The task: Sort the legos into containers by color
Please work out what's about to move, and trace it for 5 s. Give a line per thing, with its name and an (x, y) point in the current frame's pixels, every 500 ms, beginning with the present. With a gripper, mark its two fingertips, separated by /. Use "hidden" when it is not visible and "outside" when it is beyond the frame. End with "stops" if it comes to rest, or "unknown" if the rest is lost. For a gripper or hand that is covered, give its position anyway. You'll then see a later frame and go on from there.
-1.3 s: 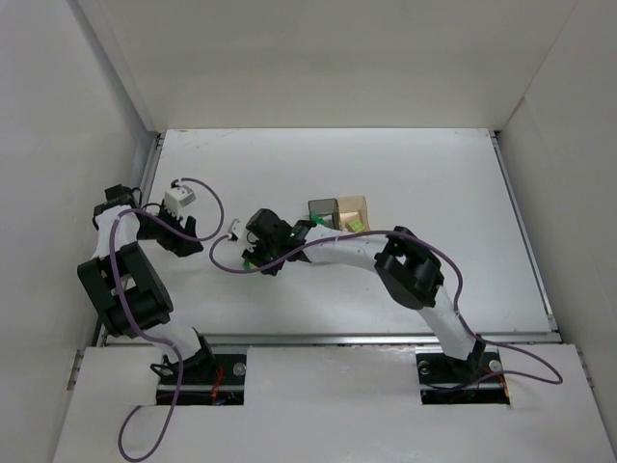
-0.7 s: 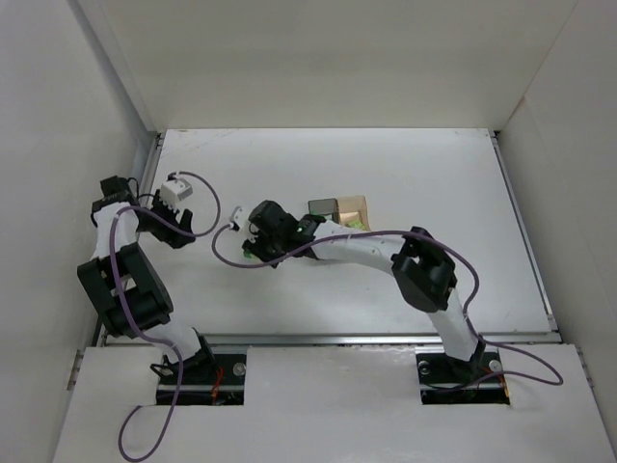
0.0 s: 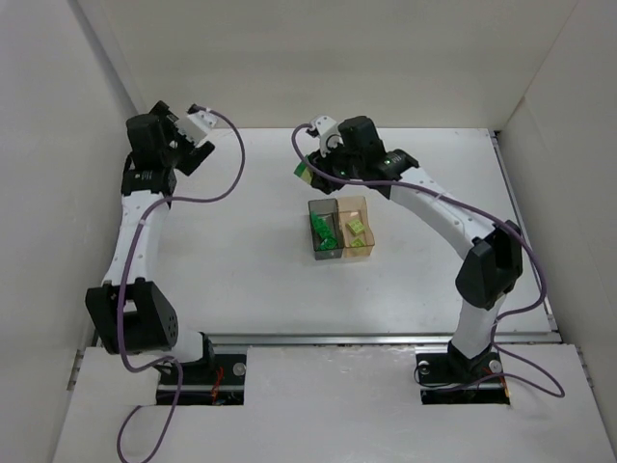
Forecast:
dark green lego brick: (301, 169) (299, 171) (290, 179) (290, 191) (288, 194) (285, 198) (280, 197) (273, 193) (273, 194) (276, 193) (281, 193)
lime green lego brick: (307, 175) (306, 176) (298, 185) (298, 196) (295, 199) (292, 203) (287, 202) (280, 197) (280, 197) (283, 197) (287, 196)
lime green lego brick: (311, 178) (310, 180) (304, 189) (304, 199) (301, 202) hidden hidden hidden hidden (352, 233) (352, 233)
robot's left gripper: (160, 124)/(192, 150) (232, 144)/(244, 177) (282, 174)/(277, 201) (278, 164)/(278, 187) (288, 187)/(282, 206) (286, 194)/(283, 202) (281, 195)/(277, 202) (272, 190)/(269, 198) (273, 191)/(271, 199) (276, 189)/(275, 198) (281, 189)/(281, 198)
robot's right gripper: (311, 184)/(319, 177) (309, 188)/(316, 180) (302, 197)/(308, 189) (303, 207)/(309, 199) (300, 211)/(305, 203) (297, 215)/(302, 207) (302, 216)/(308, 209) (332, 209)/(341, 205) (345, 217)/(369, 209) (324, 197)/(344, 178) (285, 197)/(294, 182)

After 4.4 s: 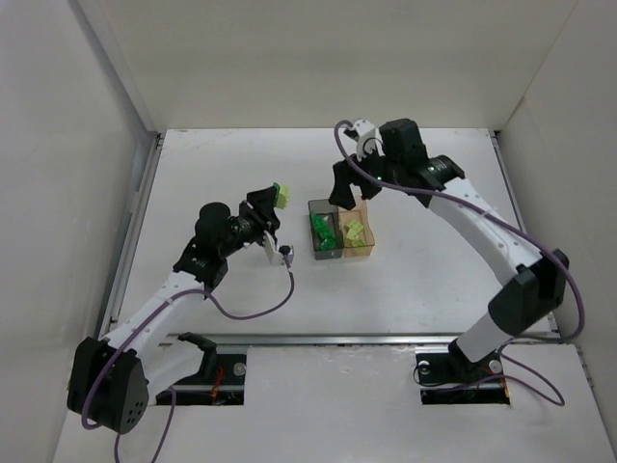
dark green lego brick: (276, 193) (281, 193) (281, 191) (275, 190) (283, 199) (319, 225) (324, 226) stops
lime green lego brick: (282, 197) (287, 196) (287, 194) (327, 194) (351, 203) (353, 223) stops
robot's left gripper: (276, 190)/(274, 198) (281, 189)/(281, 198) (282, 186)/(282, 195) (278, 185)/(278, 194) (282, 190)/(282, 200) (307, 199)/(310, 211) (321, 204)/(327, 228) (298, 172)/(321, 200) (149, 155)/(186, 145) (143, 174)/(180, 161) (147, 180)/(184, 168)
robot's right gripper: (329, 200)/(351, 184) (285, 195)/(295, 179) (283, 192)/(286, 187) (301, 192)/(307, 185) (348, 193)/(358, 189) (345, 207)/(373, 199) (353, 191)/(383, 184) (368, 182)/(399, 179) (470, 157)/(504, 175) (478, 147)/(512, 167) (480, 148)/(515, 168)

